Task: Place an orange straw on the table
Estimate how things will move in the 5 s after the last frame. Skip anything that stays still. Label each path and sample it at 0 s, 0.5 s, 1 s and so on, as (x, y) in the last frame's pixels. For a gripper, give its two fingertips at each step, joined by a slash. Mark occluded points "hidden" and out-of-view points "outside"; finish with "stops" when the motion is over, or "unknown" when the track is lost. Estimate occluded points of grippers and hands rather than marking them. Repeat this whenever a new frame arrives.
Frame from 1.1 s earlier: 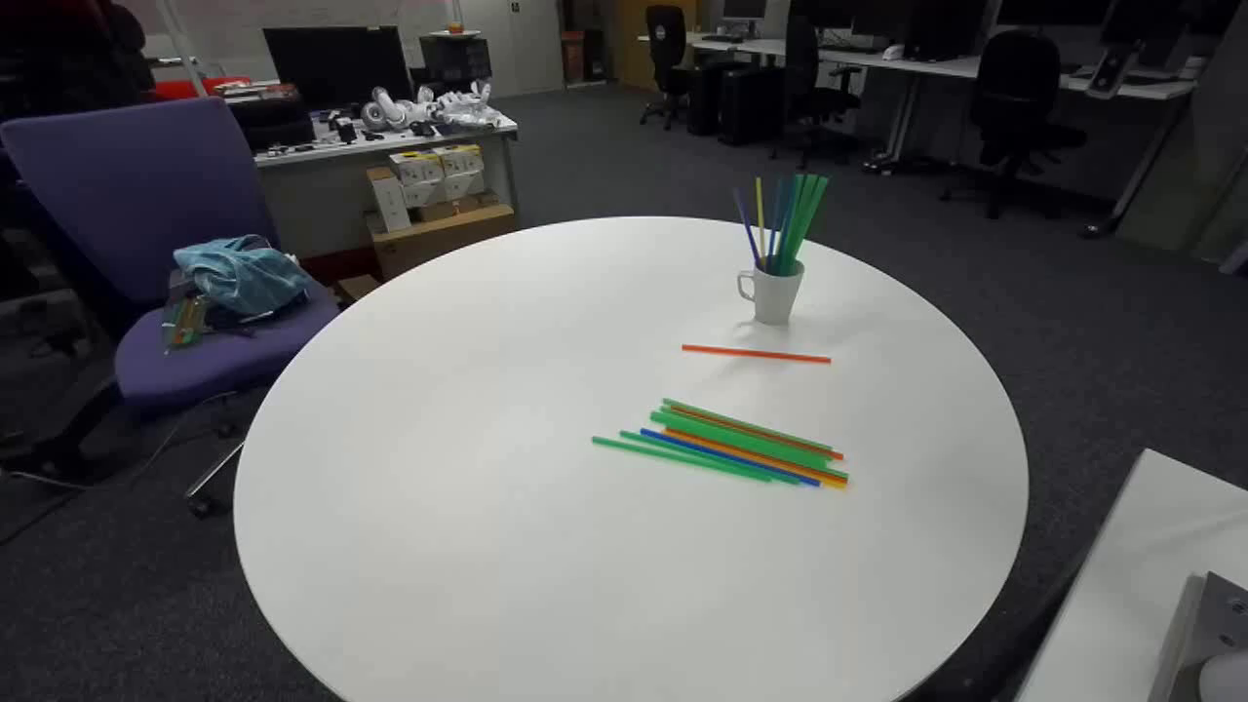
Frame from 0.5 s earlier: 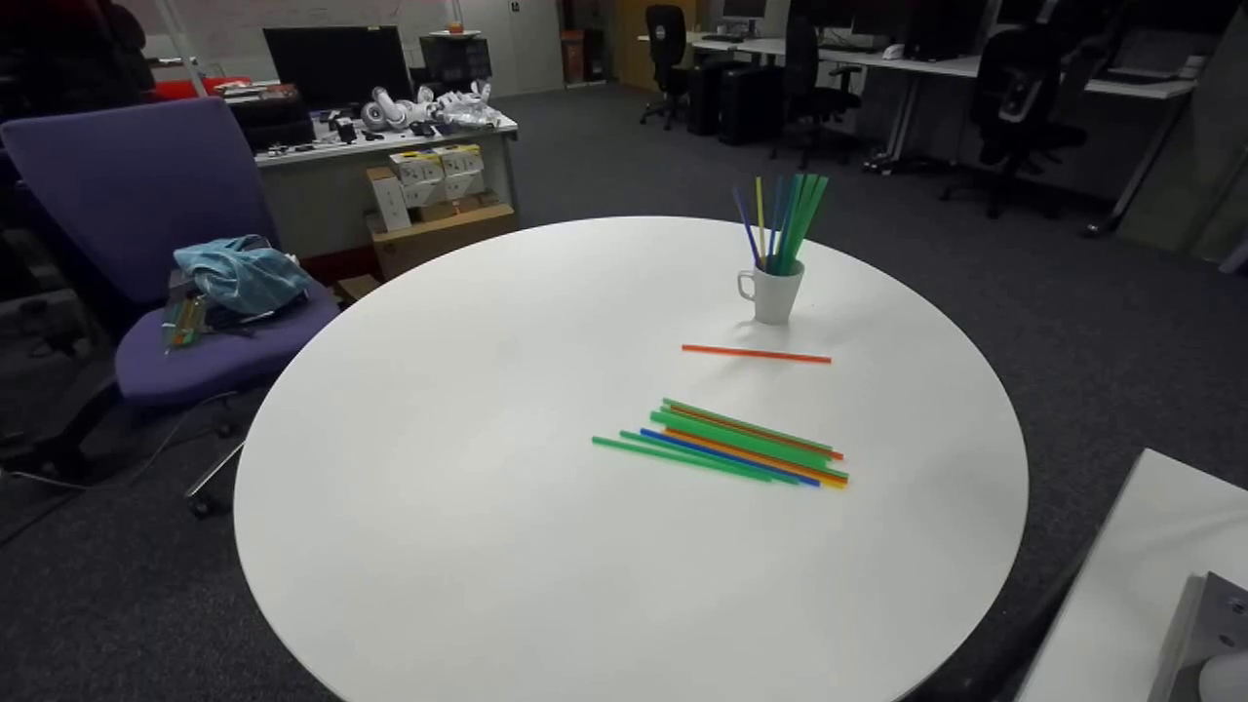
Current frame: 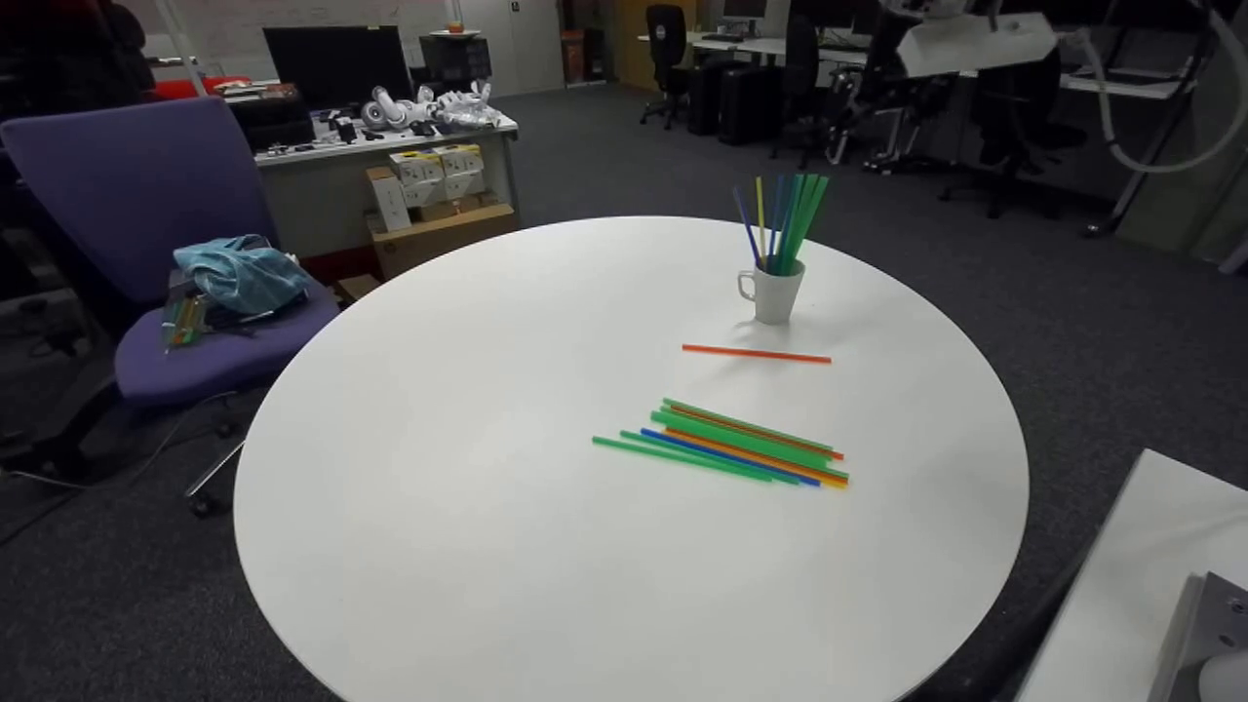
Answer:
orange straw: (772, 246) (772, 246) (772, 246) (772, 246) (771, 246) (766, 246) (762, 243) (757, 224) (752, 205) (763, 198) (794, 206)
black robot gripper: (833, 162)/(903, 164) (799, 167)/(872, 169) (780, 178)/(852, 175) (732, 200)/(806, 196) (709, 213)/(780, 207) (711, 213)/(763, 208) (739, 203)/(750, 201) (735, 174)/(747, 172) (731, 146)/(743, 144) (738, 135)/(750, 132) (757, 144)/(768, 139)

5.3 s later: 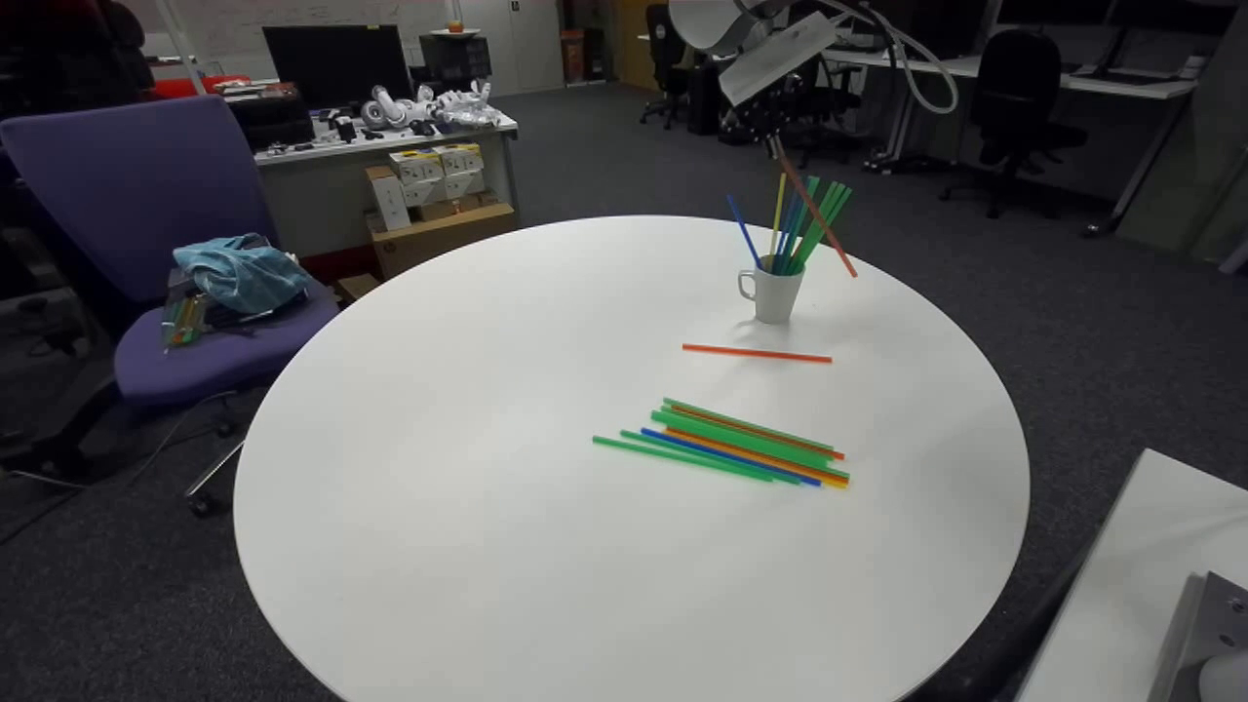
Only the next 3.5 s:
orange straw: (815, 211) (820, 274) (811, 325) (786, 358) (819, 376) (830, 378) (819, 397) (807, 417)
black robot gripper: (770, 150)/(780, 144) (768, 215)/(778, 208) (756, 267)/(766, 259) (732, 300)/(742, 292) (750, 327)/(760, 319) (756, 332)/(767, 322) (753, 314)/(773, 300) (750, 297)/(780, 278)

